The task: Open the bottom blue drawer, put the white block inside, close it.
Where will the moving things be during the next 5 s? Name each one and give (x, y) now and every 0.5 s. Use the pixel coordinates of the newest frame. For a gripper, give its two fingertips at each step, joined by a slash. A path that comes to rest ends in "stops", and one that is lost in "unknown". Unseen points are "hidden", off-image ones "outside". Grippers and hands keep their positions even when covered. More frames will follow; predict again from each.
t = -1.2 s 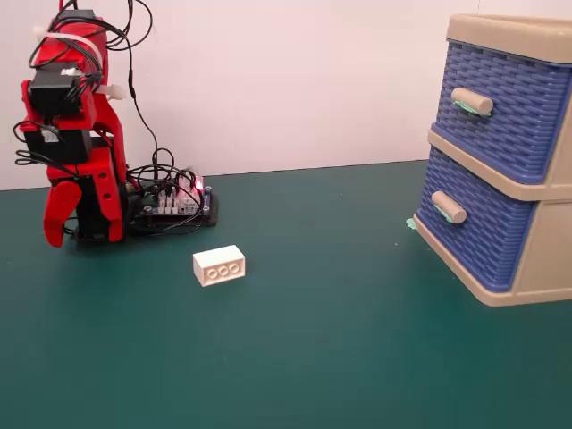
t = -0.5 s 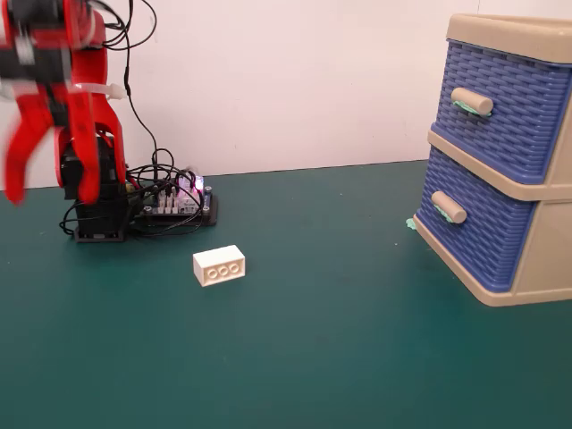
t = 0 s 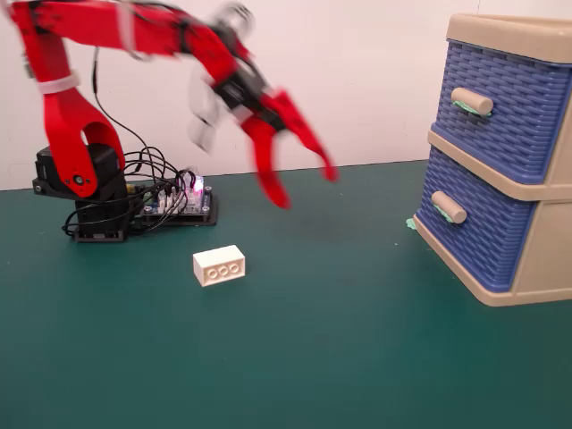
white block: (219, 265) (219, 265) (219, 265) (219, 265) (219, 265) (219, 265) (219, 265) (219, 266) (220, 267) (222, 268) (223, 244)
blue drawer: (521, 209) (521, 209) (521, 209) (517, 210) (513, 210) (481, 212) (450, 214) (425, 215) stops
gripper: (309, 208)/(340, 185) (421, 236)/(427, 200) (457, 218)/(458, 183) (466, 211)/(468, 196) (454, 214)/(457, 208) (345, 209)/(351, 199) (241, 186)/(261, 170) (206, 199)/(218, 209) (206, 245)/(216, 260) (222, 277)/(233, 293) (217, 283)/(226, 291)

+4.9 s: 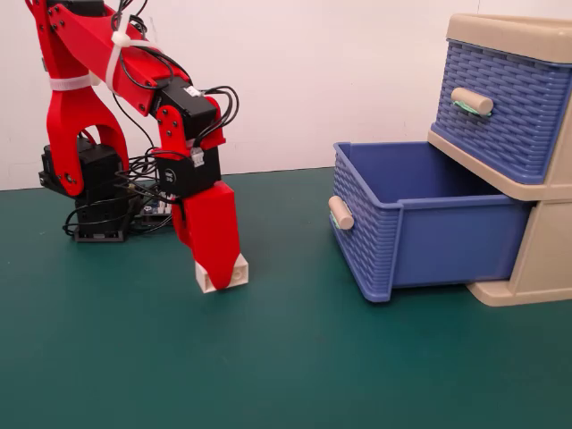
white block: (222, 273) (231, 128) (374, 132) hidden hidden hidden hidden hidden hidden hidden hidden
blue drawer: (425, 215) (425, 215) (425, 215) (425, 215) (425, 215) (445, 214) (480, 212) (501, 211) (518, 209) stops
gripper: (221, 284)/(229, 293) (243, 153)/(257, 148) (391, 136)/(412, 122) (392, 142)/(411, 129) (335, 106)/(373, 81) (308, 194)/(346, 179) (373, 210)/(406, 190) (456, 222)/(483, 193) (272, 23)/outside (31, 216)/(80, 217) (61, 248)/(102, 246)

